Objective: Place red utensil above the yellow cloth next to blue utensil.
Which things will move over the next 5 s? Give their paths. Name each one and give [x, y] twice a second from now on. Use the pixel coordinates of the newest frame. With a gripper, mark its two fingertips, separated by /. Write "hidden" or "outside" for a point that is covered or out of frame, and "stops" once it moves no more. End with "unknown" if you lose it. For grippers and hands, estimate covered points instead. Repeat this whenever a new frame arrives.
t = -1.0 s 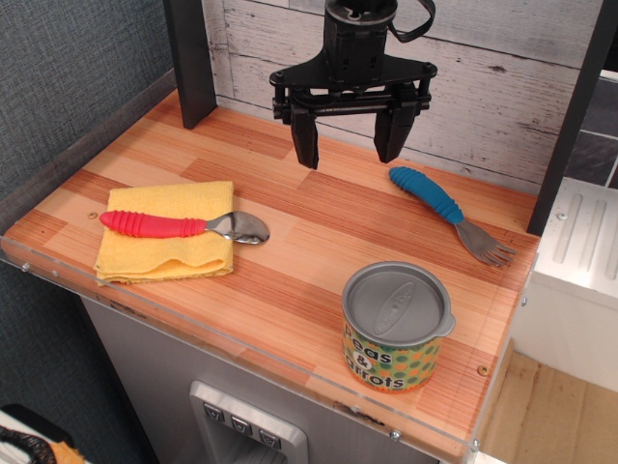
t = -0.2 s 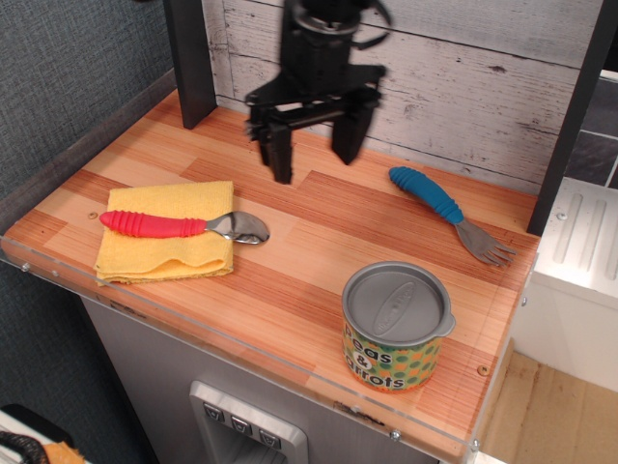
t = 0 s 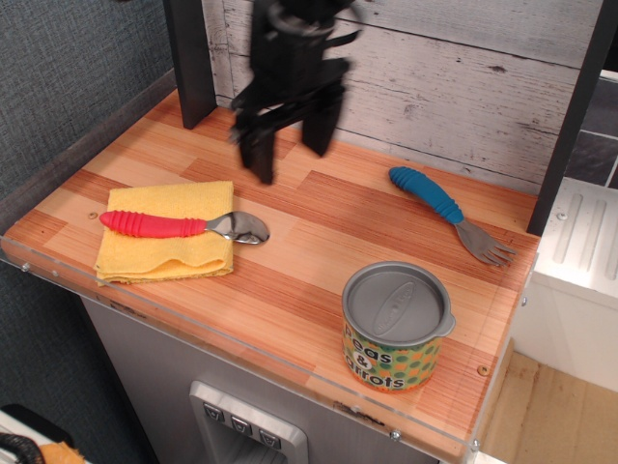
red-handled spoon: [184, 226] [184, 226] [184, 226] [184, 226] [184, 226] [184, 226] [183, 226] [182, 211] [182, 184] [216, 159] [251, 133]
black gripper: [266, 182]/[317, 155] [199, 189]/[229, 153] [132, 197]/[141, 151] [133, 221]/[142, 177] [130, 240]/[139, 195] [129, 242]/[136, 208] [128, 245]/[132, 220] [124, 227]/[128, 204] [123, 201]/[127, 178] [159, 169]/[169, 146] [195, 137]/[210, 114]

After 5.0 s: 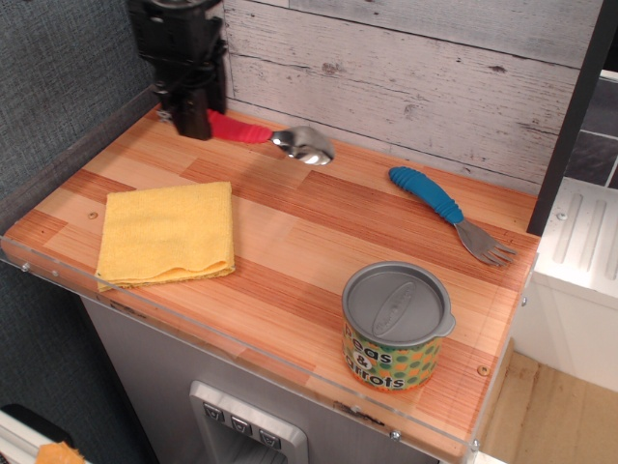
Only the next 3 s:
red-handled spoon: [251, 133] [264, 146] [277, 160] [279, 163] stops
black gripper: [195, 137]/[210, 114] [210, 147]/[225, 125] [226, 158]/[239, 136] [227, 165]/[243, 141] [225, 173]/[249, 137] [220, 151]/[251, 115] [214, 137]/[264, 111]

